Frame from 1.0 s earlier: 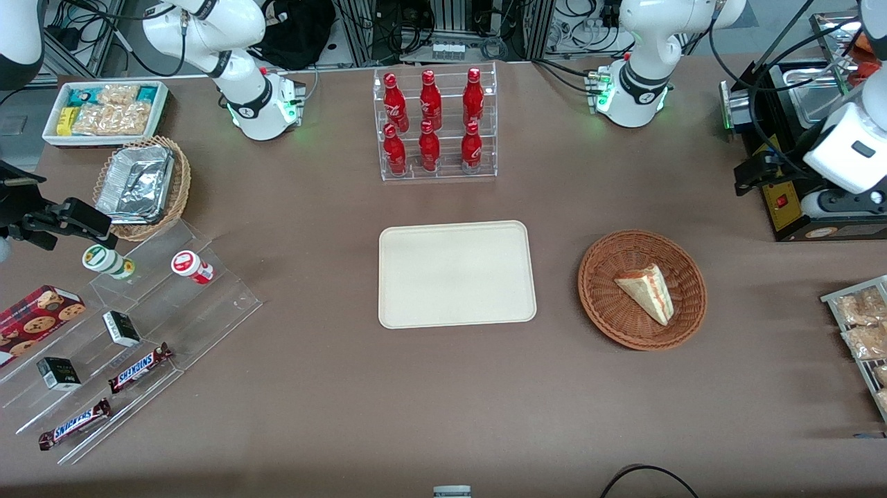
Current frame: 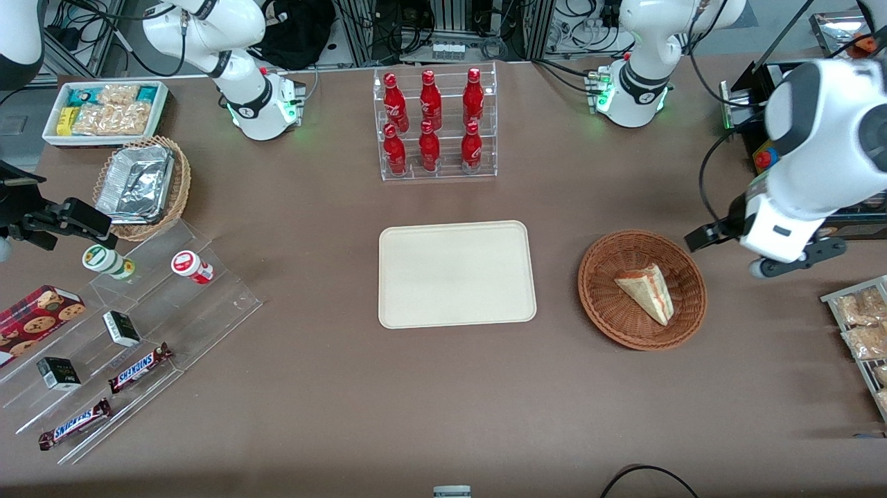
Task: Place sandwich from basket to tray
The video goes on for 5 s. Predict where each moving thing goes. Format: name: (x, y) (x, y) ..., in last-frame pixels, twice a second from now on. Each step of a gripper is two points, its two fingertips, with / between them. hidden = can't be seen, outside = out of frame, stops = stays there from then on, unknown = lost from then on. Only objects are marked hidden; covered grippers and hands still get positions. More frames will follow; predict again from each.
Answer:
triangular sandwich: (647, 292) (647, 292) (647, 294) (647, 295) (648, 297) (623, 291) (565, 278) (488, 275) (465, 273) (456, 271) (456, 271)
gripper: (693, 246)/(737, 231) (665, 277)/(691, 249) (644, 282)/(668, 255) (638, 289)/(662, 263) (639, 292)/(653, 278) (661, 280)/(667, 275) (580, 251)/(586, 248) (484, 253)/(490, 252) (454, 255)/(461, 255) (447, 257)/(472, 256) (479, 251)/(521, 244)

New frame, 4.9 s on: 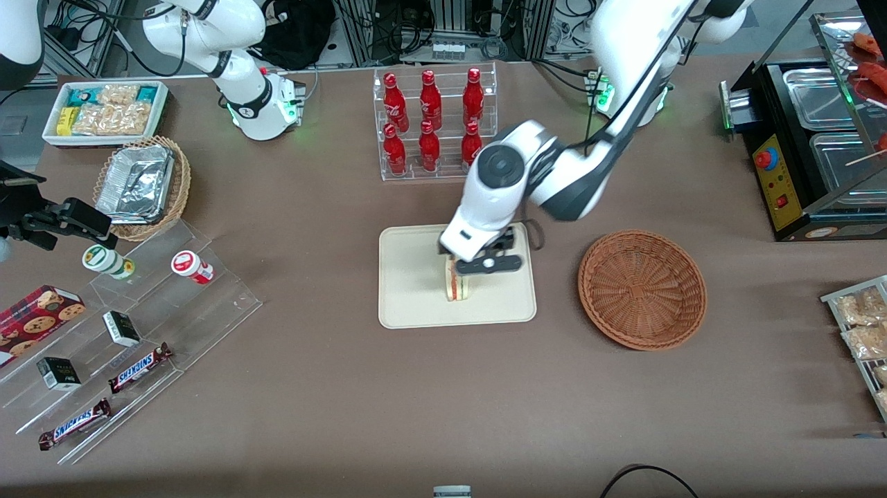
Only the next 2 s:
gripper: (455, 257)/(495, 253) (604, 225)/(653, 210) (727, 200)/(783, 194) (777, 187)/(838, 189) (746, 202)/(805, 203)

